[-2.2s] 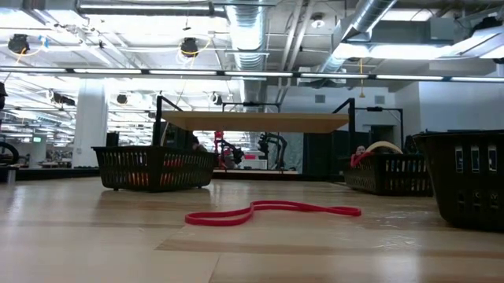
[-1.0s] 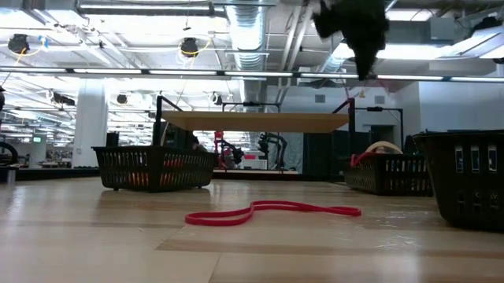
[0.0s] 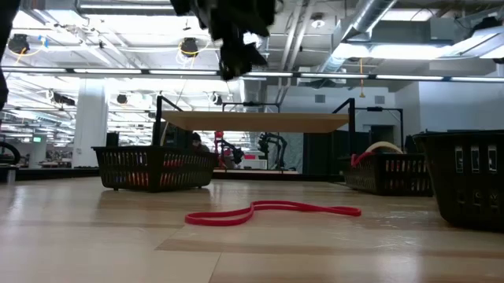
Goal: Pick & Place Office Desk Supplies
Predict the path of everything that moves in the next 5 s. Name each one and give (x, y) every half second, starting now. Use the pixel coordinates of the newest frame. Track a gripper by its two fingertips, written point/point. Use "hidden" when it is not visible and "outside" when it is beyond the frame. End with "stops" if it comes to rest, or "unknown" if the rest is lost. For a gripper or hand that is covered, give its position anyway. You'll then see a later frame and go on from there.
red rubber band: (272, 212) (272, 212) (272, 212) (274, 213) (280, 195) hidden hidden hidden hidden hidden hidden
robot's left gripper: (264, 60)/(266, 35) (260, 173)/(259, 170) (261, 199)/(250, 201) (277, 242)/(271, 253) (297, 180)/(297, 180) outside outside outside outside stops

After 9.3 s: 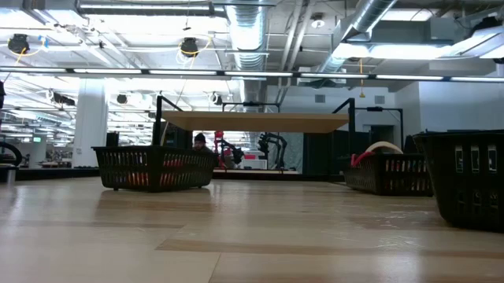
red rubber band: hidden hidden hidden hidden hidden hidden hidden (341, 10) (341, 13) (341, 24) (349, 32)
robot's right gripper: outside outside outside outside outside outside outside outside outside (340, 2)/(340, 2) (348, 5)/(348, 5)

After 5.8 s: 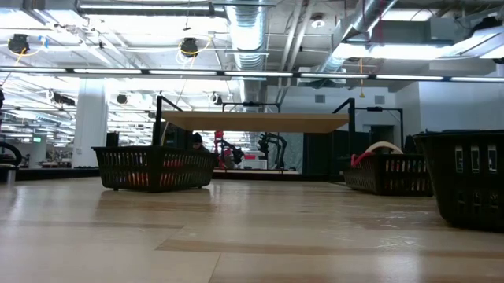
red rubber band: (372, 28) (368, 33) (365, 38) (366, 41) (381, 53) (392, 72) (386, 84) (407, 105) (408, 119) (399, 136) (398, 142)
robot's right gripper: outside outside (354, 2)/(354, 2) (354, 3)/(354, 3) (368, 24)/(368, 24) (377, 40)/(377, 40) (376, 44)/(376, 44) (401, 74)/(401, 74) (404, 95)/(404, 95) (403, 120)/(403, 120) (403, 132)/(403, 132)

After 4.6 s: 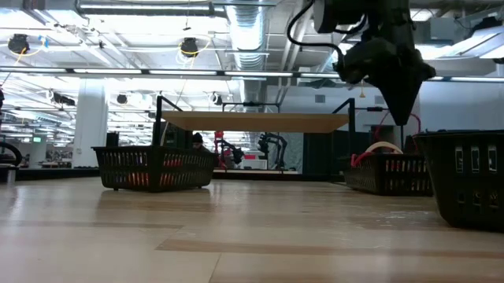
red rubber band: (398, 139) (398, 142) (395, 142) (393, 142) (383, 146) (383, 154) (386, 159) (386, 160) (386, 160) (386, 160) (383, 154)
robot's right gripper: (400, 126)/(400, 126) (403, 132)/(403, 132) (401, 131)/(401, 131) (401, 131)/(401, 131) (384, 132)/(384, 132) (387, 150)/(387, 150) (393, 165)/(393, 165) (393, 165)/(392, 165) (395, 164)/(389, 165) (397, 164)/(387, 165) (403, 150)/(393, 152)

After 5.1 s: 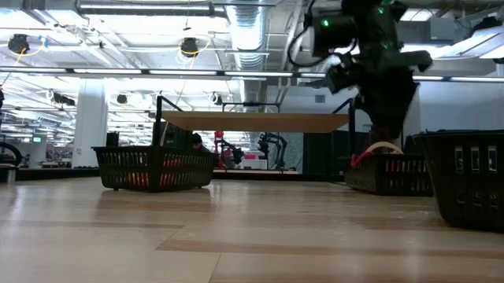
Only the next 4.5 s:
red rubber band: (382, 153) (386, 165) stops
robot's right gripper: (394, 142)/(385, 145) (386, 98)/(378, 105) (380, 89)/(372, 97) (374, 90)/(376, 97) (347, 97)/(367, 99) (331, 94)/(350, 99) (315, 89)/(333, 96) (314, 88)/(333, 95) (334, 111)/(354, 114) (336, 127)/(356, 130)

